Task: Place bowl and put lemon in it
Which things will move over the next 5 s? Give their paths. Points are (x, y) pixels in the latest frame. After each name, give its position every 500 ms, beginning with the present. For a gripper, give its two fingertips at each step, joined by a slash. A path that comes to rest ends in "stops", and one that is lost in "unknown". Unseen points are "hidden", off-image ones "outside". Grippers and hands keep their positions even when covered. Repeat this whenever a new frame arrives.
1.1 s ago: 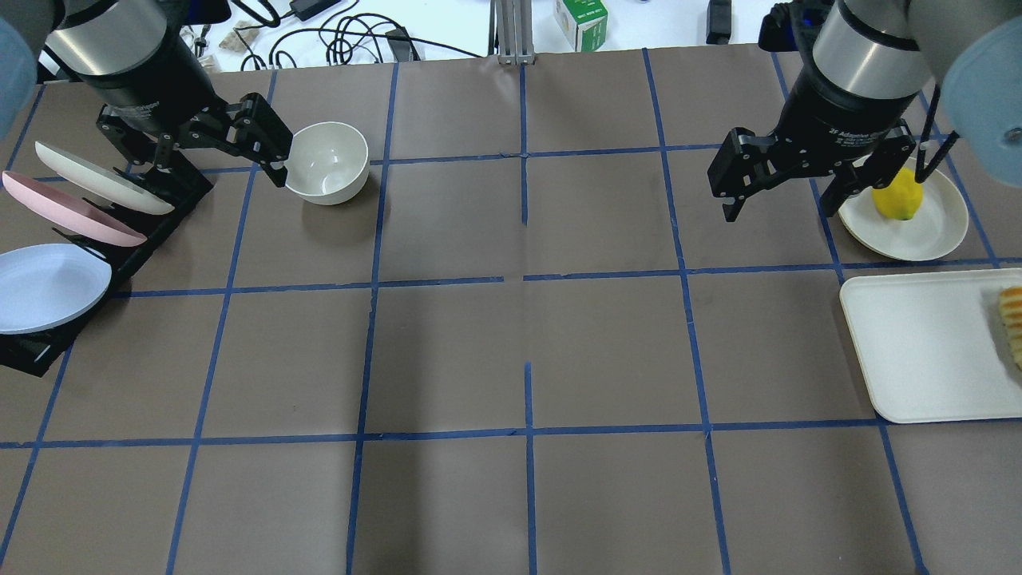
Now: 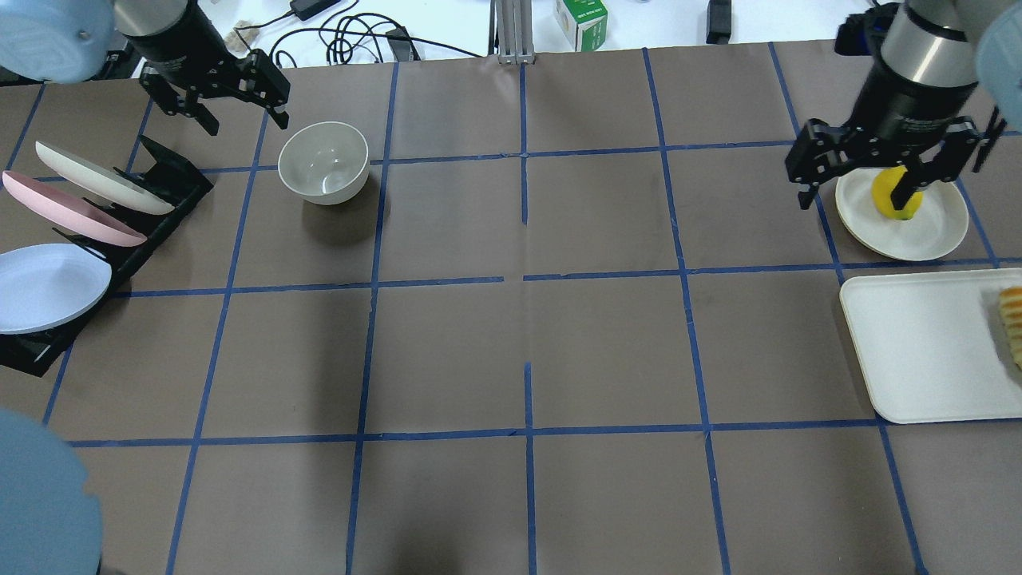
white bowl: (324, 163) (324, 163) (324, 163) (322, 163) (346, 169) (410, 185) (512, 231) (523, 248) (519, 249) stops
yellow lemon: (897, 193) (897, 193) (898, 194) (899, 194) (904, 189) (915, 174) (859, 164) (729, 182) (672, 192) (616, 202) (538, 224)
robot's left gripper: (221, 130)/(284, 123) (247, 137)/(297, 134) (257, 168)/(303, 166) (285, 177)/(296, 176) (290, 167)/(290, 167) (373, 198)/(373, 198) (478, 246)/(478, 246) (478, 255)/(478, 255) (465, 247)/(482, 245) (377, 214)/(437, 204) (250, 185)/(324, 183)
robot's right gripper: (805, 204)/(891, 204) (867, 179)/(940, 172) (895, 192)/(958, 181) (883, 201)/(941, 190) (882, 205)/(926, 197) (894, 186)/(934, 182) (829, 170)/(877, 168) (699, 192)/(745, 194) (634, 205)/(678, 206) (592, 212)/(633, 215) (519, 228)/(557, 231)

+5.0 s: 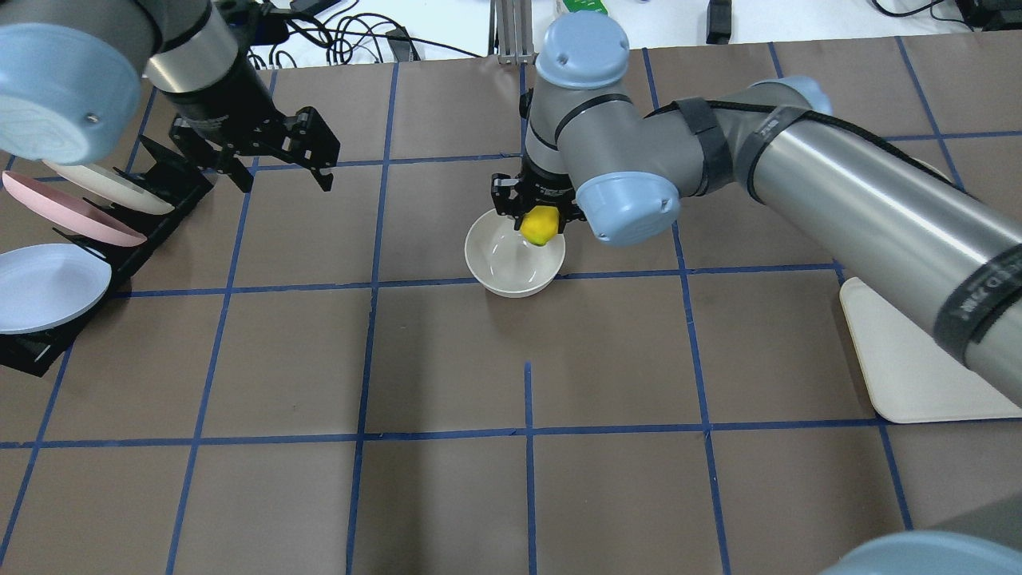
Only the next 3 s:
yellow lemon: (540, 222) (523, 245) (517, 259) stops
robot's left gripper: (255, 187)/(328, 184) (226, 174)/(305, 174) (209, 171)/(289, 168) stops
robot's right gripper: (522, 226)/(560, 229) (505, 252)/(541, 256) (501, 265)/(536, 268) (494, 260)/(546, 265) (541, 208)/(604, 218) (685, 178)/(759, 191) (744, 180)/(829, 188)

